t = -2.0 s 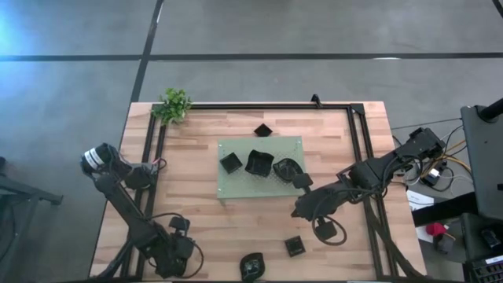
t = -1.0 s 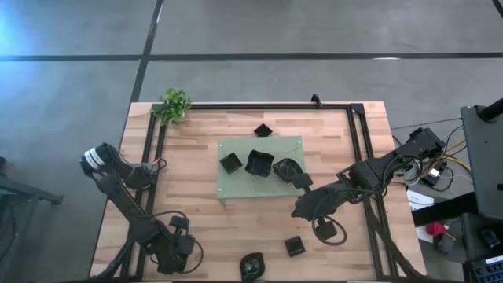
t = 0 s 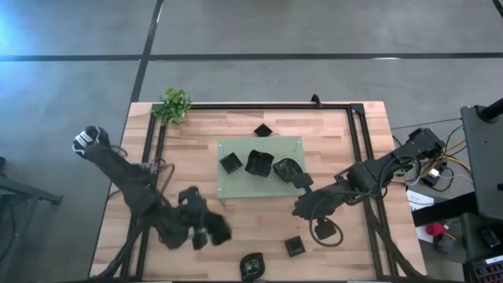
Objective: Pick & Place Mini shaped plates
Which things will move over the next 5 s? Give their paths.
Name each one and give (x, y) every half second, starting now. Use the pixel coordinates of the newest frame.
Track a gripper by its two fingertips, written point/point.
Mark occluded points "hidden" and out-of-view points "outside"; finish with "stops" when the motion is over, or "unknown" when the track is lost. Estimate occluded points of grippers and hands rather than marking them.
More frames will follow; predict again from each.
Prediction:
black curved square dish: (218, 229) (242, 179) (253, 171) (262, 165) (260, 165) (260, 164) (263, 161) (265, 160) (263, 162) stops
robot's left gripper: (219, 217)/(219, 217) (237, 164)/(237, 164) (254, 155)/(254, 155) (256, 151)/(256, 151) (254, 149)/(256, 151) (254, 147)/(256, 149) (259, 149)/(259, 149) (257, 151)/(258, 152) (255, 147)/(257, 148) (247, 146)/(248, 150) (238, 194)/(237, 198)
robot's right gripper: (293, 214)/(293, 214) (294, 213)/(294, 213) (294, 213)/(294, 213) (294, 213)/(294, 213) (294, 213)/(294, 213) (294, 213)/(294, 213) (294, 213)/(294, 213) (294, 213)/(294, 213) (294, 213)/(294, 213) (294, 214)/(294, 214) (300, 232)/(300, 232)

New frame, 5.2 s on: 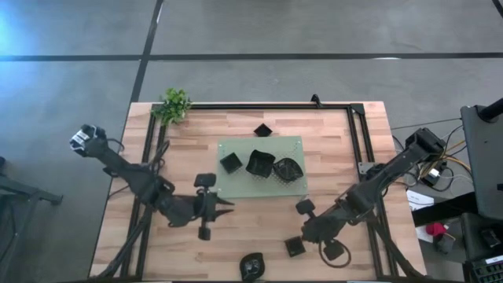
small black square plate: (295, 246) (295, 246) (295, 246) (295, 246) (295, 246) (295, 246) (291, 244) (281, 239) (263, 212) (253, 187) (250, 179)
robot's left gripper: (234, 204)/(234, 209) (232, 210)/(232, 215) (232, 210)/(231, 215) (232, 210)/(231, 215) (232, 211)/(232, 215) (232, 211)/(232, 215) (232, 211)/(232, 215) (232, 211)/(231, 215) (235, 209)/(234, 214) (238, 191)/(239, 195) (241, 178)/(242, 182)
robot's right gripper: (302, 240)/(301, 240) (299, 239)/(299, 239) (298, 239)/(297, 235) (295, 240)/(294, 237) (295, 240)/(294, 236) (296, 238)/(295, 235) (295, 238)/(295, 238) (283, 232)/(283, 232) (269, 206)/(269, 206) (262, 181)/(262, 181) (259, 172)/(259, 172)

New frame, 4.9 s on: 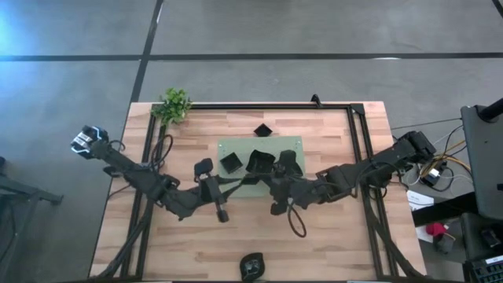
small black square plate: (250, 180) (250, 176) (249, 175) (249, 174) (246, 172) (238, 166) (231, 162) stops
robot's left gripper: (241, 179)/(242, 183) (242, 171)/(244, 175) (243, 170)/(244, 173) (243, 170)/(243, 170) (243, 169)/(243, 169) (229, 160)/(229, 160) (223, 152)/(223, 152) (225, 155)/(225, 155) (225, 156)/(225, 157) (228, 148)/(229, 151) (219, 144)/(221, 148)
robot's right gripper: (259, 175)/(259, 175) (259, 171)/(259, 171) (258, 171)/(258, 171) (258, 171)/(258, 171) (257, 174)/(258, 170) (261, 190)/(262, 180) (263, 194)/(264, 185) stops

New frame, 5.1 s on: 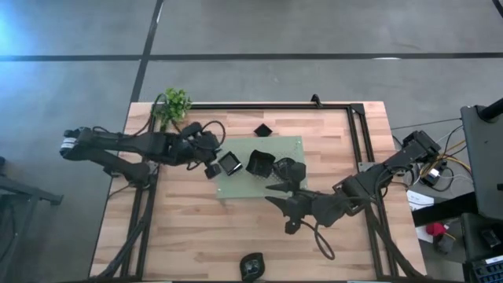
robot's left gripper: (219, 145)/(221, 148) (222, 153)/(224, 157) (224, 152)/(225, 156) (224, 153)/(225, 157) (222, 170)/(223, 174) (217, 206)/(217, 211) (224, 221)/(224, 225) (225, 227)/(225, 231) stops
robot's right gripper: (266, 196)/(267, 187) (266, 196)/(267, 187) (267, 195)/(268, 187) (267, 195)/(268, 187) (272, 197)/(272, 192) (277, 230)/(277, 230) (270, 252)/(270, 252) (261, 254)/(261, 253) (257, 251)/(255, 245) (255, 257)/(253, 252) (255, 257)/(253, 252)

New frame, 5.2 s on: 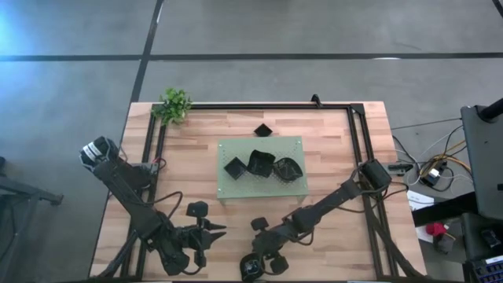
black leaf-shaped dish: (252, 267) (252, 267) (253, 267) (253, 267) (255, 267) (257, 261) (265, 210) (279, 180) (288, 167) stops
robot's right gripper: (255, 257)/(253, 252) (256, 256)/(254, 252) (257, 257)/(255, 252) (259, 255)/(257, 250) (258, 252)/(258, 252) (261, 250)/(261, 250) (273, 201)/(273, 201) (298, 170)/(298, 170) (302, 163)/(302, 163) stops

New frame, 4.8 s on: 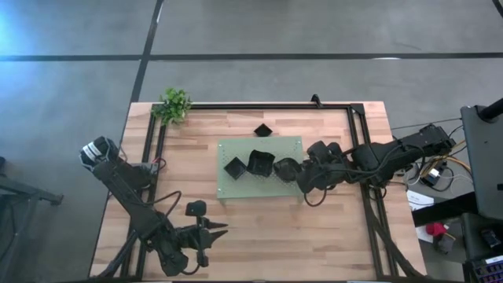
robot's left gripper: (227, 226)/(227, 230) (226, 222)/(227, 227) (221, 182)/(223, 187) (222, 123)/(224, 127) (232, 107)/(233, 110) (234, 111)/(235, 114) stops
robot's right gripper: (301, 164)/(303, 162) (302, 155)/(303, 154) (304, 137)/(304, 137) (293, 114)/(293, 114) (286, 100)/(286, 100) (278, 106)/(278, 105) (275, 111)/(275, 111) (274, 121)/(274, 121) (269, 122)/(269, 122) (264, 119)/(263, 119) (260, 125)/(260, 125)

